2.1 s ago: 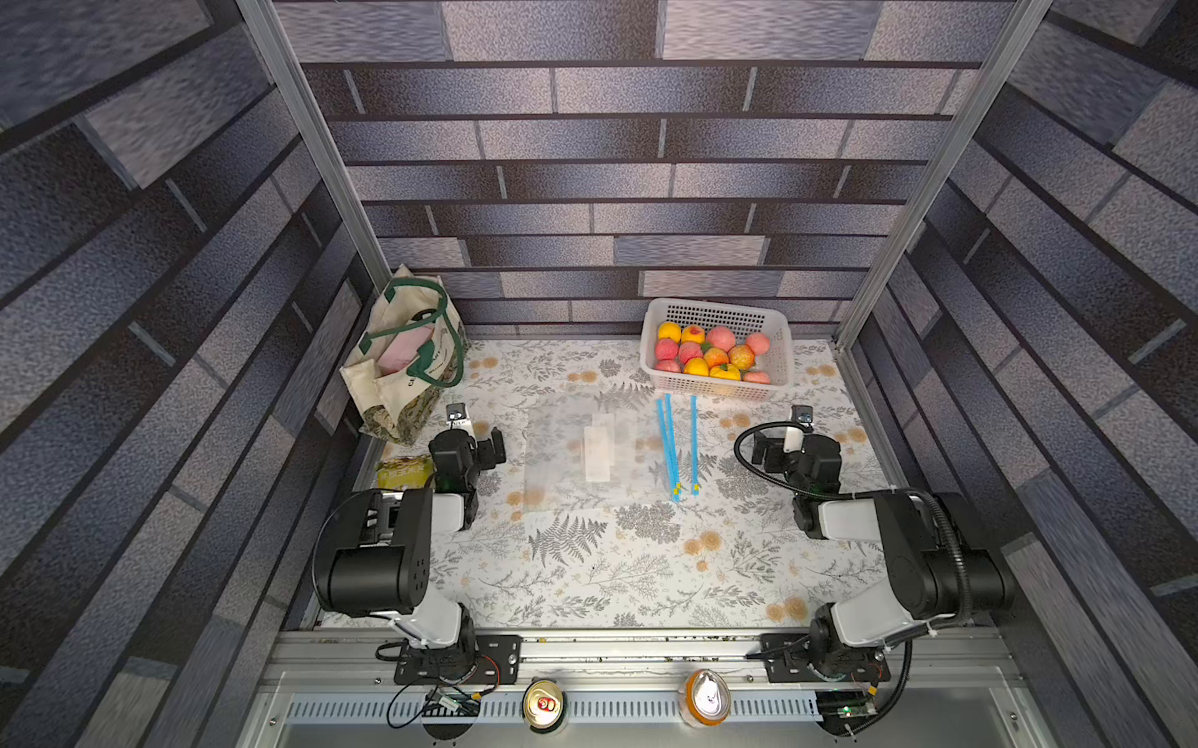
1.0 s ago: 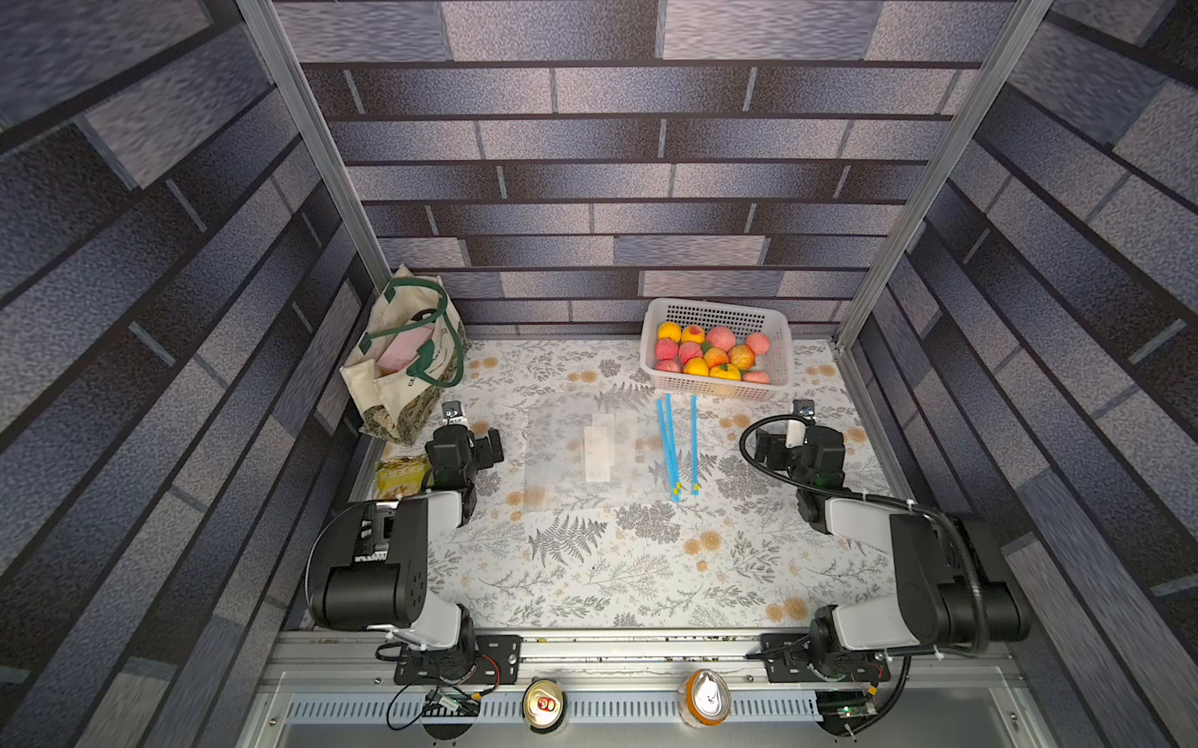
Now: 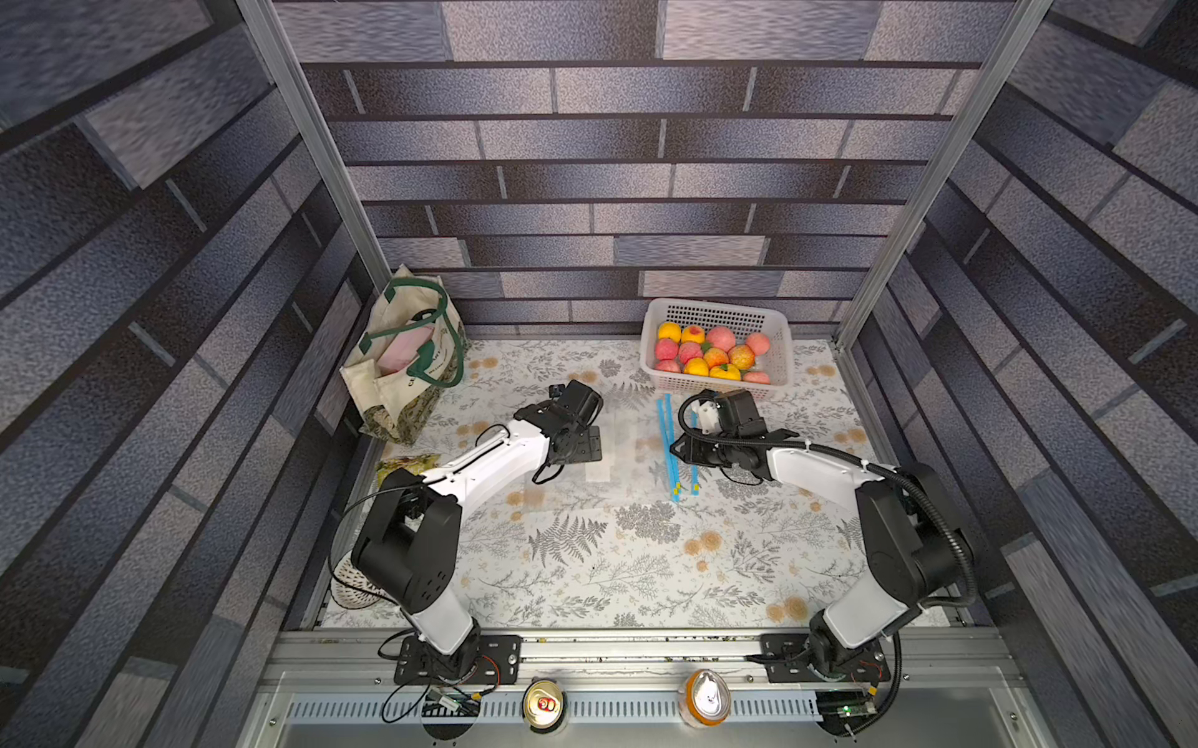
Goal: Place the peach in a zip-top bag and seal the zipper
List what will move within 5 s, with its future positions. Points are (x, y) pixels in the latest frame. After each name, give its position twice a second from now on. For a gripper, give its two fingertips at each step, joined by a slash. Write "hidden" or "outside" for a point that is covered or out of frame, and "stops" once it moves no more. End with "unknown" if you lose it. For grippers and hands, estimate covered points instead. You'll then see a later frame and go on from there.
clear zip-top bag with blue zipper: (599, 451) (598, 451) (595, 453) (570, 457) (557, 458) (553, 458) (547, 456) (548, 456) (554, 458) (560, 456) (565, 454)
robot's left gripper: (545, 454)/(589, 449) (545, 456)/(589, 449) (549, 457)/(592, 448) (582, 450)/(611, 435) (590, 445)/(616, 431) (600, 442)/(613, 437) (603, 440)/(604, 440) (609, 448)/(609, 447) (609, 448)/(609, 448) (592, 420)/(592, 420) (596, 426)/(597, 426)
robot's right gripper: (670, 449)/(679, 451) (663, 456)/(671, 458) (659, 457)/(660, 457) (618, 455)/(618, 455) (613, 459)/(613, 459) (609, 457)/(609, 457) (617, 466)/(627, 467) (612, 446)/(626, 449) (613, 449)/(624, 452) (604, 443)/(614, 446) (617, 439)/(631, 445)

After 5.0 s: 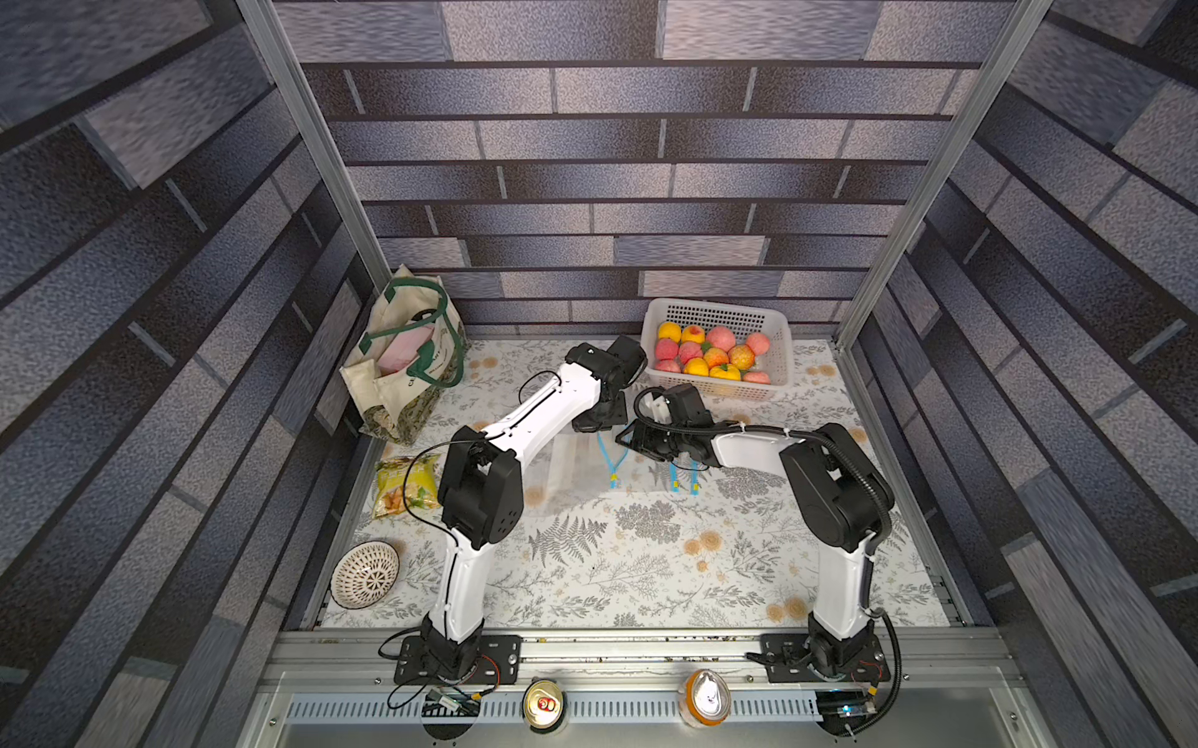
clear zip-top bag with blue zipper: (565, 454) (570, 449) (575, 447) (577, 447) (577, 447) (575, 447) (581, 449) (591, 452) (601, 454) stops
white plastic fruit basket: (717, 348) (717, 348) (717, 348) (717, 347) (717, 346) (722, 352) (737, 376) (759, 411) (781, 445) stops
yellow peach with red spot: (696, 368) (696, 368) (696, 368) (696, 368) (695, 368) (702, 372) hidden hidden hidden hidden (737, 449)
yellow peach: (724, 376) (724, 376) (724, 376) hidden hidden hidden hidden hidden (749, 475) stops
orange-red peach: (715, 357) (715, 357) hidden hidden hidden hidden hidden hidden (773, 462) stops
robot's left gripper: (596, 426)/(597, 426) (600, 420)/(601, 420) (608, 412)/(609, 412) (607, 412)/(607, 412) (606, 414)/(607, 414) (603, 417)/(603, 417) (599, 412)/(600, 412) (616, 421)/(617, 421) (641, 429)/(642, 429) (650, 438)/(650, 438) (653, 440)/(654, 440)
robot's right gripper: (617, 439)/(631, 445) (650, 407)/(666, 415) (685, 353)/(710, 352) (696, 378)/(717, 364) (707, 387)/(724, 376) (720, 387)/(730, 381) (724, 397)/(732, 393) (740, 442)/(746, 442) (709, 455)/(729, 457) (689, 440)/(707, 447) (661, 426)/(673, 433)

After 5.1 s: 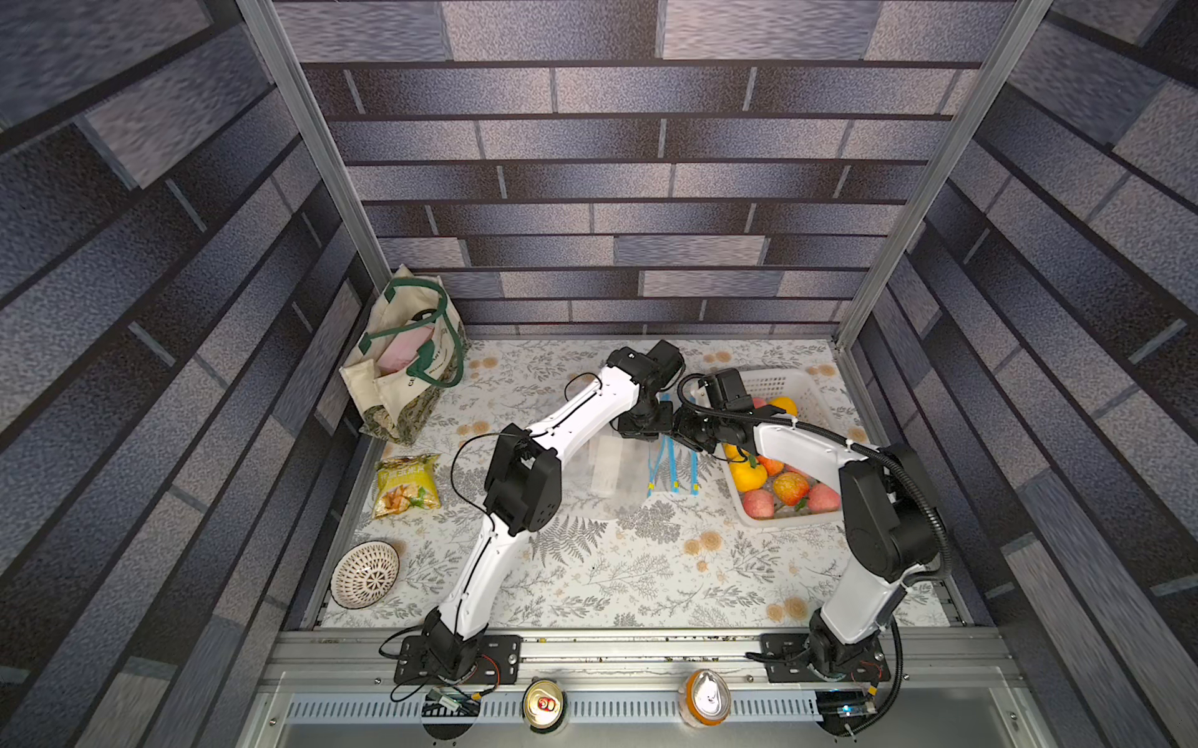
yellow peach with red spot: (737, 449) (741, 446) (743, 445) (743, 445) (743, 445) (743, 445) (745, 438) (727, 420) (692, 415) (680, 424) (668, 434)
robot's right gripper: (661, 428)/(671, 434) (660, 430)/(667, 434) (659, 432)/(672, 440) (684, 415)/(701, 425) (732, 435)/(761, 446) (736, 435)/(765, 444) (734, 441)/(756, 448) (737, 411)/(759, 421) (671, 409)/(682, 425) (666, 401)/(671, 420) (658, 418)/(663, 438)

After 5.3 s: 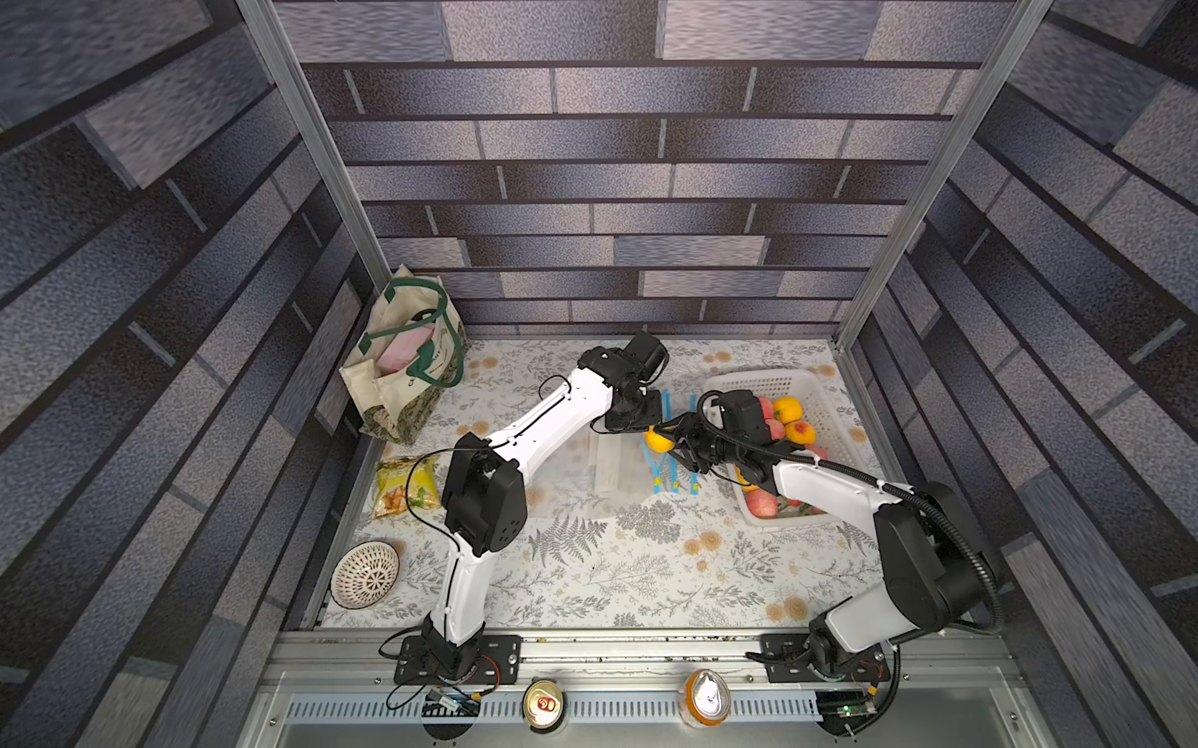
yellow peach with red spot: (661, 439) (638, 446) (616, 452) (603, 456) (608, 458) stops
yellow peach: (752, 473) (752, 473) (752, 473) (752, 473) (752, 473) (752, 473) (731, 457) (711, 440) (691, 430) (675, 448) (662, 450)
robot's right gripper: (654, 429)/(664, 447) (644, 438)/(661, 454) (639, 428)/(669, 450) (704, 406)/(737, 425) (742, 462)/(780, 481) (737, 465)/(772, 486) (737, 462)/(767, 479) (743, 428)/(771, 444) (672, 431)/(692, 446) (659, 447)/(678, 462) (646, 450)/(676, 462)

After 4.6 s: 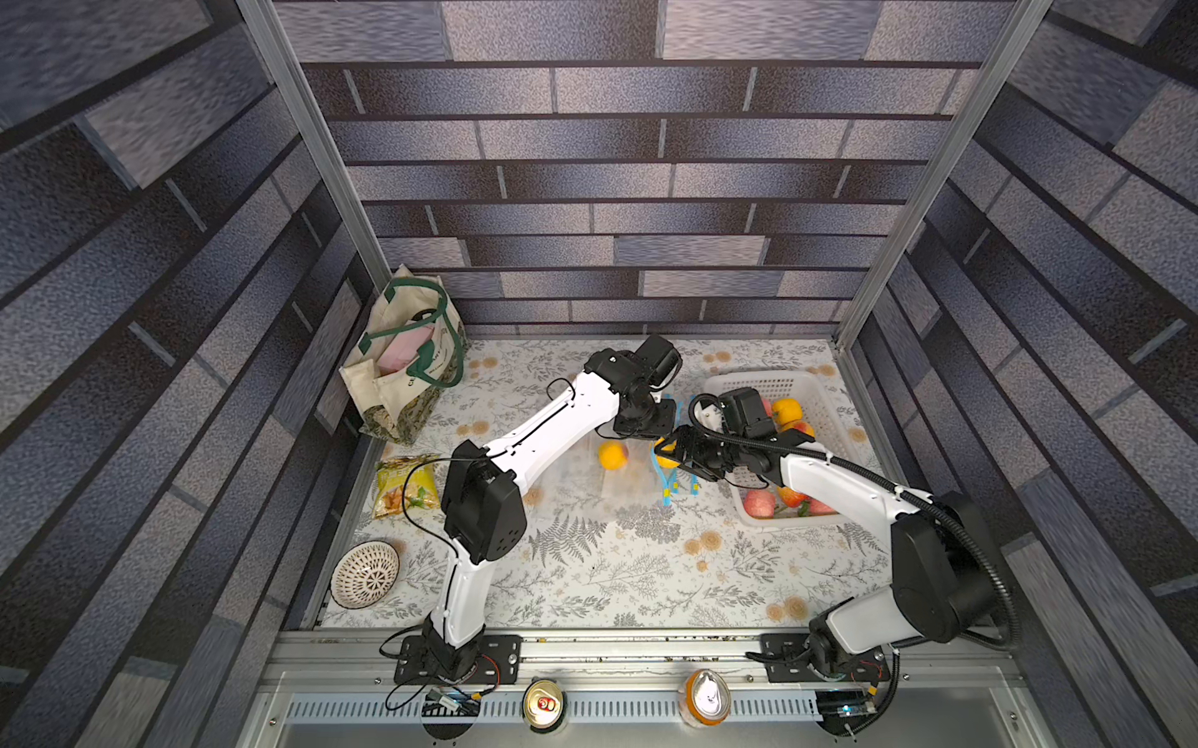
yellow peach: (670, 453) (659, 450) (657, 451) (644, 454) (636, 449) (646, 454) (646, 454) (647, 452) (650, 449) (647, 451) (637, 457)
orange-red peach: hidden (769, 456) (769, 456) (769, 456) (769, 456) (769, 456) (769, 457) (766, 451) (737, 438) (674, 442) (667, 451)
robot's right gripper: (655, 451)/(676, 464) (648, 442)/(680, 453) (664, 428)/(690, 437) (650, 438)/(663, 445) (692, 402)/(711, 415) (751, 437)/(784, 446) (752, 457)/(788, 464) (755, 456)/(786, 461) (717, 428)/(744, 436) (659, 440)/(681, 449) (644, 442)/(674, 453)

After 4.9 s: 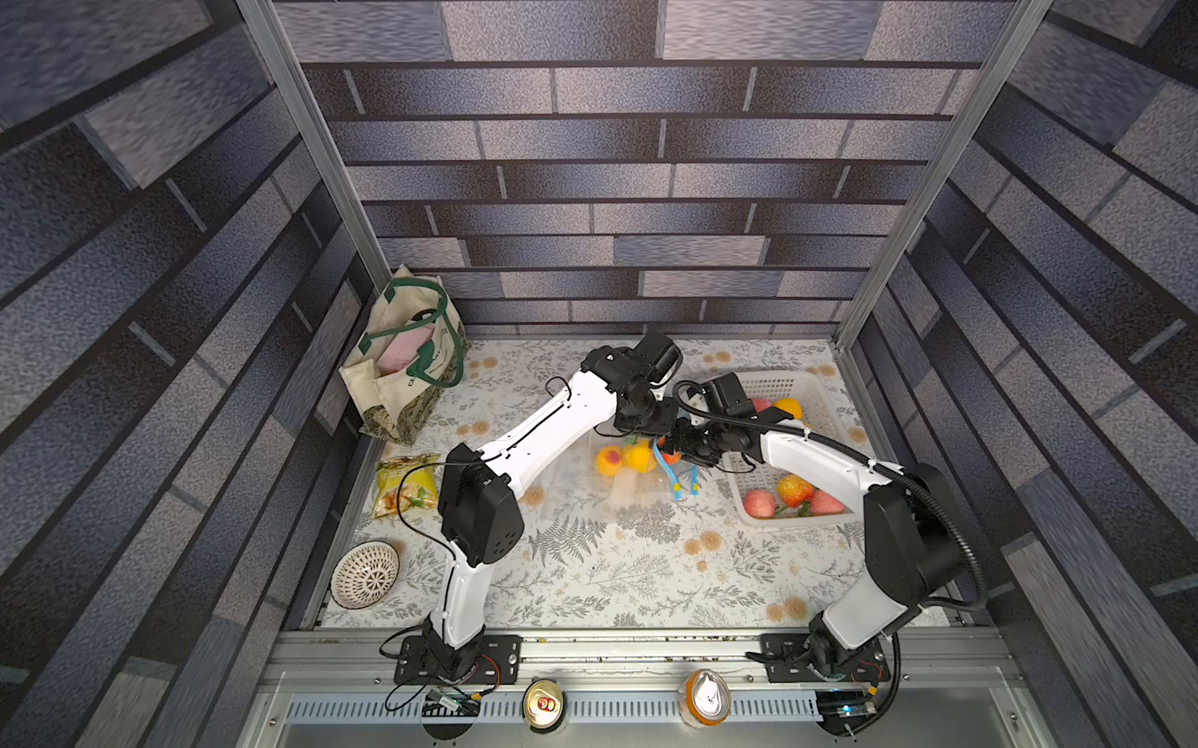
clear zip-top bag with blue zipper: (623, 460) (616, 458) (618, 458) (618, 458) (618, 458) (618, 458) (618, 457) (618, 455) (614, 454) (604, 456) (592, 458)
yellow peach with red spot: (610, 460) (600, 464) (597, 460) (597, 460) (597, 460) (597, 460) (597, 459) (598, 457) (594, 457) (585, 457) (577, 456)
yellow peach: (640, 456) (628, 460) (629, 460) (629, 460) (629, 460) (629, 460) (629, 459) (630, 457) (625, 455) (615, 456) (606, 458)
orange-red peach: (670, 451) (660, 452) (661, 456) (661, 456) (661, 456) (661, 456) (659, 455) (660, 454) (653, 448) (643, 448) (635, 458)
pink peach: hidden (754, 434) (754, 434) (754, 434) (753, 434) (750, 431) (745, 417) (699, 433) (668, 444) (664, 445) (661, 451)
robot's left gripper: (663, 434)/(663, 434) (652, 433)/(652, 433) (656, 436)/(657, 436) (655, 436)/(656, 436) (655, 436)/(656, 436) (654, 437)/(655, 437) (654, 435)/(654, 435) (654, 429)/(655, 429) (653, 427)/(654, 427) (637, 428)/(637, 428) (639, 424)/(640, 424)
robot's right gripper: (649, 445)/(674, 454) (658, 429)/(689, 439) (746, 415)/(783, 430) (752, 431)/(788, 442) (745, 436)/(778, 445) (739, 429)/(766, 437) (747, 419)/(774, 427) (668, 430)/(689, 436) (643, 430)/(670, 439) (652, 399)/(682, 405) (678, 442)/(698, 445)

